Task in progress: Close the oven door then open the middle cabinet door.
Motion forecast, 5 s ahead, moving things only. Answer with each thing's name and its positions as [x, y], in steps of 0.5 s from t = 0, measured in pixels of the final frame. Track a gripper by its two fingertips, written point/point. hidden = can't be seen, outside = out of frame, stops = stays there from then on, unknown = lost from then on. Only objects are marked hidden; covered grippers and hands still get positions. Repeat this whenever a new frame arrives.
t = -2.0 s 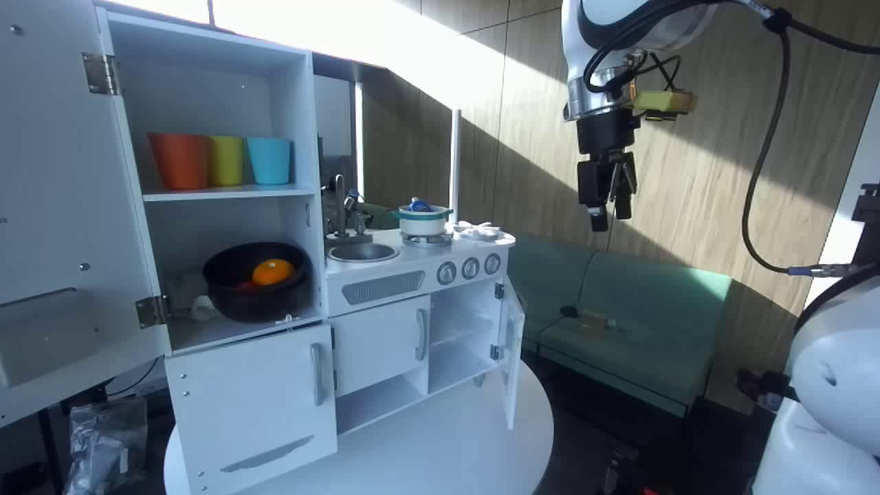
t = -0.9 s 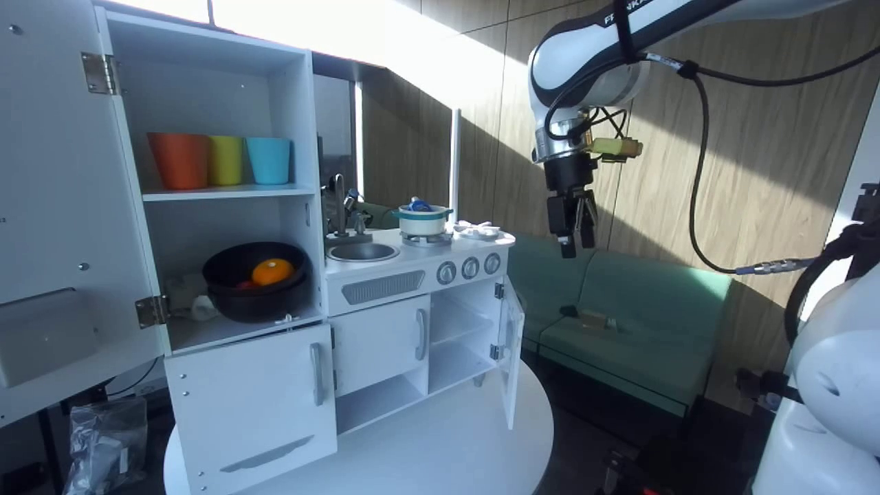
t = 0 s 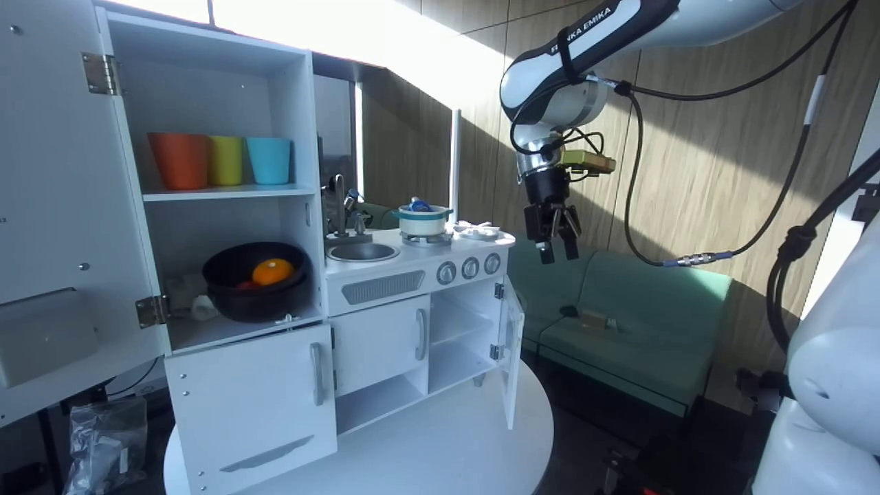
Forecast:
white oven door with window: [510, 349] [510, 349] [510, 349] [510, 349] [510, 349] [495, 347] [481, 345] [475, 341] [469, 339] stops
gripper: [574, 258]/[552, 263] [574, 259]/[552, 264] [570, 267]/[545, 272] [563, 287]/[536, 291] [553, 300]/[525, 303] [536, 305]/[507, 307] [515, 316]/[486, 312] [500, 321]/[472, 317] [474, 318]/[446, 317] [482, 335]/[454, 337] [475, 360]/[453, 368]

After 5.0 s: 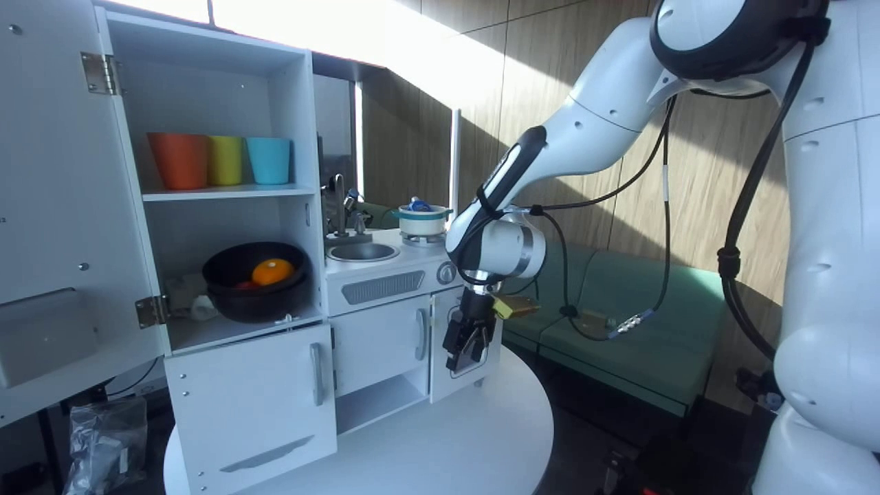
white oven door with window: [466, 336] [466, 336] [466, 336] [466, 336] [466, 336] [466, 336] [470, 339] [475, 342] [479, 344] [483, 345] [487, 346]
gripper: [475, 360]/[453, 368] [439, 356]/[416, 373] [429, 330]/[402, 345] [453, 343]/[426, 358] [441, 334]/[414, 348] [427, 331]/[400, 346] [425, 332]/[401, 348] [430, 352]/[413, 373] [455, 391]/[445, 414] [473, 375]/[452, 395] [515, 369]/[486, 385]

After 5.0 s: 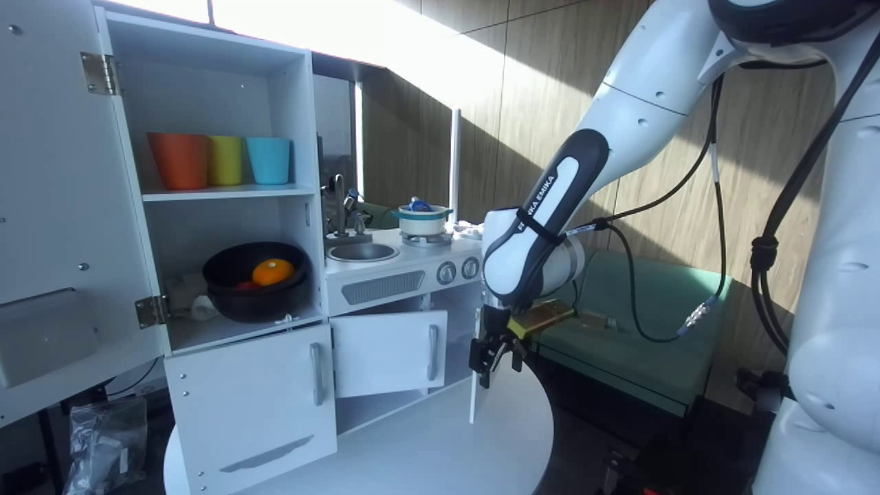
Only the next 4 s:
white oven door with window: [487, 346] [480, 344] [473, 340] [466, 336] stops
small white cabinet door with grey handle: [390, 353] [390, 353] [390, 353] [390, 353] [391, 354] [389, 364] [380, 381] [356, 393] [352, 395]
gripper: [515, 369]/[486, 385] [514, 344]/[477, 349] [527, 336]/[488, 336] [502, 324]/[466, 318] [469, 330]/[434, 323] [460, 362]/[423, 360] [462, 386]/[426, 394] [431, 389]/[396, 404] [411, 382]/[378, 401]

